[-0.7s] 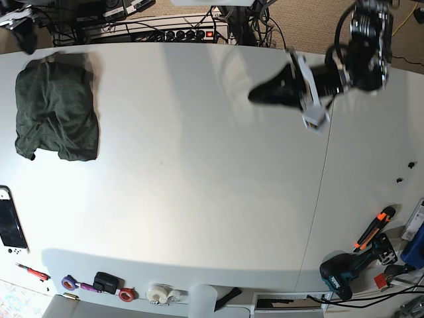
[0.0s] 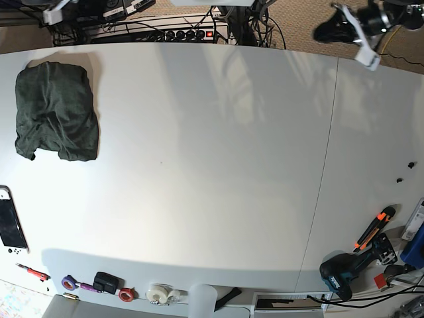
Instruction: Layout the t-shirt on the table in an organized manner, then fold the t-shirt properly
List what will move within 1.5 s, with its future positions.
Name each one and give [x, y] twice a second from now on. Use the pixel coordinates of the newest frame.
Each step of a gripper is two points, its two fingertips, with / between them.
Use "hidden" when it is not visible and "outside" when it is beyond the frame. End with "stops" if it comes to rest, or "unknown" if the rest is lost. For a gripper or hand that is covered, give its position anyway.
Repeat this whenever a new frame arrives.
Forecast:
robot's left gripper: [320, 42]/[320, 42] [346, 35]/[346, 35] [326, 26]/[326, 26] [279, 20]/[279, 20]
robot's right gripper: outside outside outside [169, 11]/[169, 10]

